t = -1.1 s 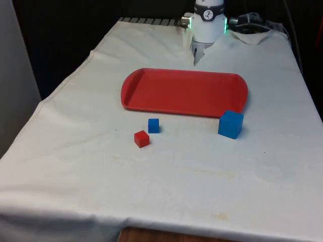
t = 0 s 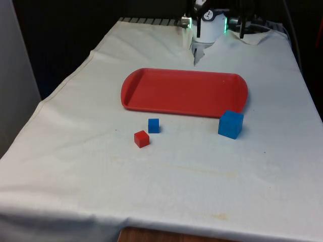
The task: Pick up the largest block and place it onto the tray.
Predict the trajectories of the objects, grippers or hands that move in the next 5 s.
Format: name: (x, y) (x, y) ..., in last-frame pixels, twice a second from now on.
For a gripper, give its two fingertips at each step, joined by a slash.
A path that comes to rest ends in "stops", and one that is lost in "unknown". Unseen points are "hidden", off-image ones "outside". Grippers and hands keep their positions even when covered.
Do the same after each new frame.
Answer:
large blue block: (231, 125) (231, 125) (231, 125) (231, 125) (231, 125) (231, 125) (231, 125) (231, 125) (233, 122) (230, 104) (225, 87)
black robot gripper: (198, 37)/(241, 38) (207, 60)/(249, 62) (213, 78)/(254, 80) (218, 89)/(257, 93) (216, 100)/(254, 106) (216, 111)/(252, 118) (217, 118)/(251, 126) (219, 120)/(247, 127) (222, 119)/(244, 124) (219, 101)/(242, 105) (214, 84)/(237, 88)

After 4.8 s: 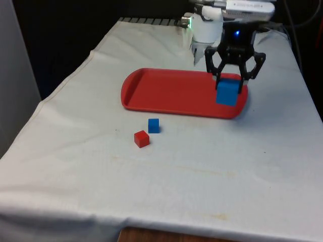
large blue block: (228, 92) (221, 79) (211, 71) (199, 69) (188, 71) (182, 76) (181, 83) (181, 86) stops
black robot gripper: (216, 89)/(240, 93) (210, 76)/(233, 80) (199, 68)/(222, 71) (189, 66)/(210, 69) (178, 69)/(198, 71) (172, 74)/(191, 76) (172, 81)/(190, 84) (168, 80)/(194, 84) (167, 77)/(196, 82) (166, 71)/(198, 74) (164, 63)/(198, 65)

